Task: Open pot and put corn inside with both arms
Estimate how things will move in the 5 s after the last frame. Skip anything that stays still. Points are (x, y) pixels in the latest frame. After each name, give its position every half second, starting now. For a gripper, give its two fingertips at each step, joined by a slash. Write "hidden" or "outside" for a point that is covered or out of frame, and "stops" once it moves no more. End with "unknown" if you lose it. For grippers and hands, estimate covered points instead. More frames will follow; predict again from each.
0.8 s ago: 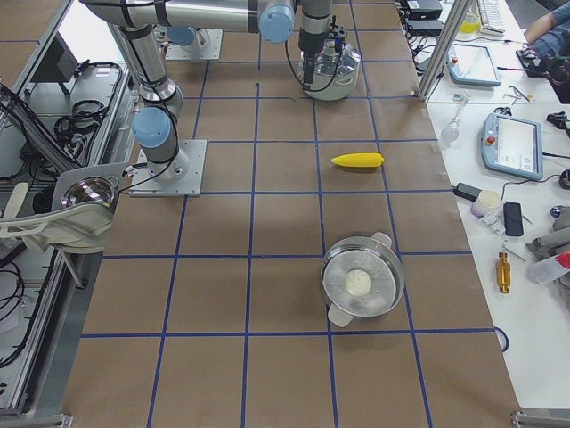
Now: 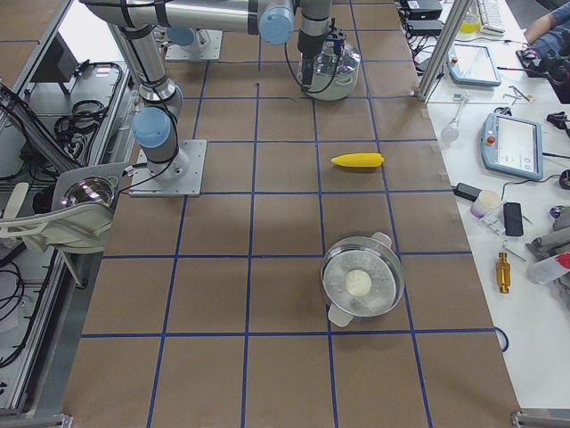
glass pot lid: (330, 56) (330, 56) (330, 56) (330, 56) (330, 56) (330, 56) (330, 56) (330, 56) (330, 56) (331, 54) (337, 32)
right gripper: (305, 87)/(305, 81) (305, 87)/(305, 81) (305, 87)/(305, 81) (305, 87)/(305, 81) (305, 87)/(305, 81) (312, 91)/(312, 85) (320, 96)/(320, 90) (338, 123)/(338, 116) (351, 145)/(351, 136) (361, 162)/(361, 153) (360, 164)/(360, 156)
left gripper: outside outside outside outside outside outside outside (334, 50)/(334, 45) (334, 51)/(334, 46) (335, 49)/(335, 45) (340, 26)/(340, 22)

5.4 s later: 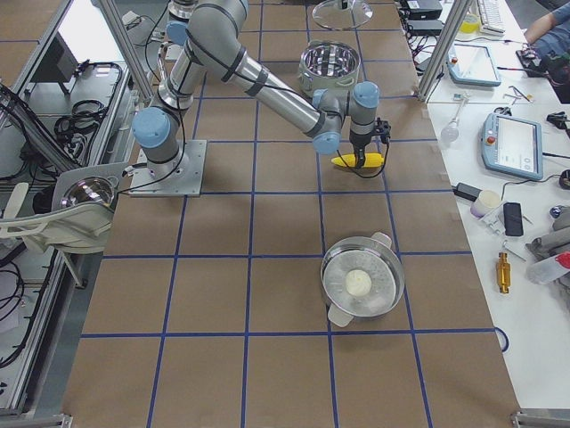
yellow corn cob: (358, 160) (364, 152) (359, 114) (351, 73) (342, 50) (333, 57) (331, 63) (330, 70) stops
glass pot lid: (342, 13) (336, 7) (329, 15) (323, 24) (320, 31) stops
right gripper: (359, 167)/(359, 158) (365, 158)/(365, 149) (358, 120)/(358, 112) (350, 78)/(350, 71) (341, 55)/(341, 49) (333, 59)/(333, 53) (336, 58)/(336, 51) (339, 57)/(339, 50) (330, 65)/(330, 59) (321, 74)/(321, 67) (313, 83)/(313, 76)
left gripper: (344, 7)/(344, 3) outside outside outside (320, 25)/(320, 21) stops

